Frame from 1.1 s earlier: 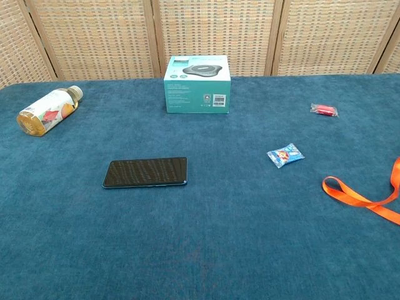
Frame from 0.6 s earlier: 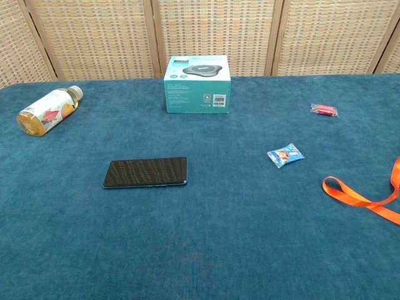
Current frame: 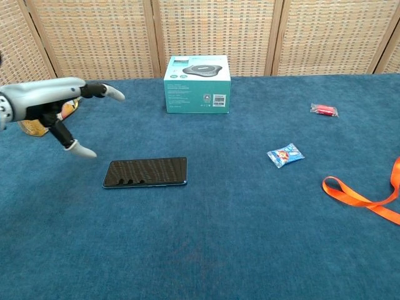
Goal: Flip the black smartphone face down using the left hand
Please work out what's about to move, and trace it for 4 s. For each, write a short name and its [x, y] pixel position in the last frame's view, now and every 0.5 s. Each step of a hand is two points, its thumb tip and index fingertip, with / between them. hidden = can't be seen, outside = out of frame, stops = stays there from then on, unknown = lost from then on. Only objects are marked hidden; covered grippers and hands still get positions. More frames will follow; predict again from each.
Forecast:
black smartphone with blue back: [147, 172] [147, 172] [147, 172] [146, 173] [144, 174] [167, 156] [186, 143] [160, 150] [135, 170]
left robot hand: [95, 156]/[123, 99] [155, 172]/[174, 135] [168, 187]/[184, 152] [169, 189]/[182, 156] [168, 191]/[179, 160] [186, 163]/[196, 129] [191, 137]/[194, 102] [150, 144]/[155, 107] [89, 133]/[97, 93]

